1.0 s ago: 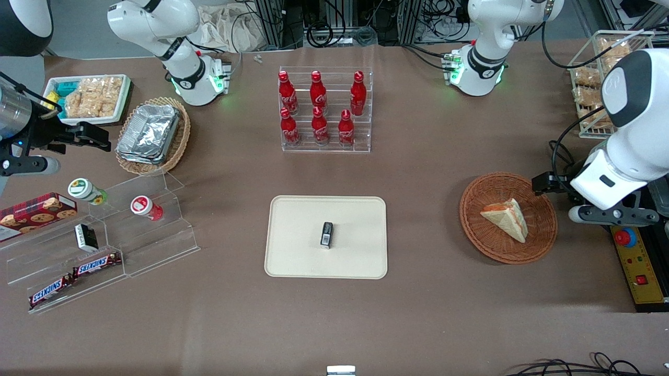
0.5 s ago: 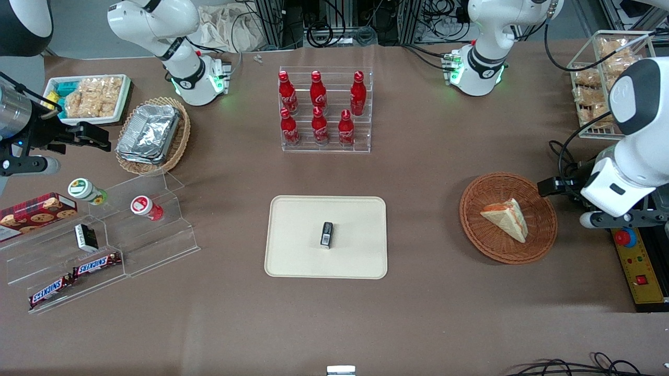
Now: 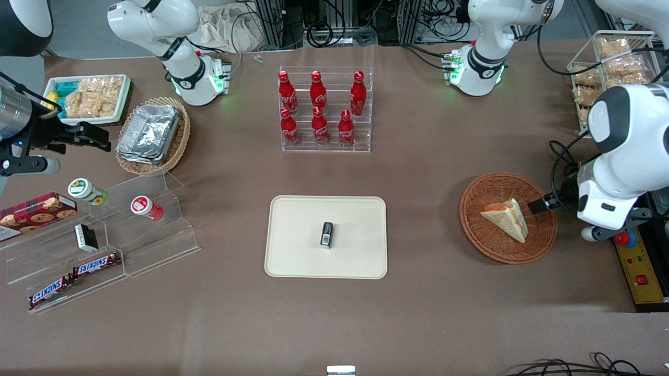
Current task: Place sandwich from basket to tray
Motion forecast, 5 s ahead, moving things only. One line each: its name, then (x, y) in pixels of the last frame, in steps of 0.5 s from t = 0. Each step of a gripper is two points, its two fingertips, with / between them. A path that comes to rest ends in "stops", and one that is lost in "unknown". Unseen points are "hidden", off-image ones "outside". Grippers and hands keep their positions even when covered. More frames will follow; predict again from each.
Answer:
triangular sandwich: (507, 218) (507, 218) (507, 218) (507, 218) (507, 218) (506, 220) (504, 223) (440, 232) (386, 240) (372, 244) (370, 243)
gripper: (534, 214)/(565, 201) (528, 222)/(552, 206) (510, 224)/(529, 208) (503, 224)/(520, 207) (502, 221)/(511, 211) (505, 224)/(511, 218) (507, 216)/(513, 213) (430, 215)/(437, 215) (367, 230)/(373, 230) (367, 233)/(373, 233) (360, 235)/(377, 237)

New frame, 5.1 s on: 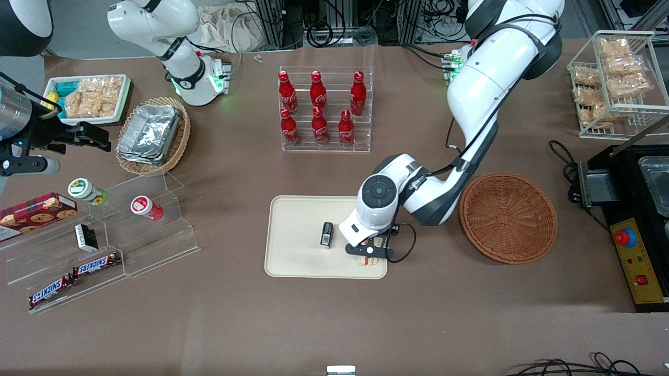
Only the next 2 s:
gripper: (360, 235)/(381, 238) (396, 234)/(431, 235) (477, 208)/(518, 204) (525, 200)/(565, 193) (563, 216)/(603, 213)

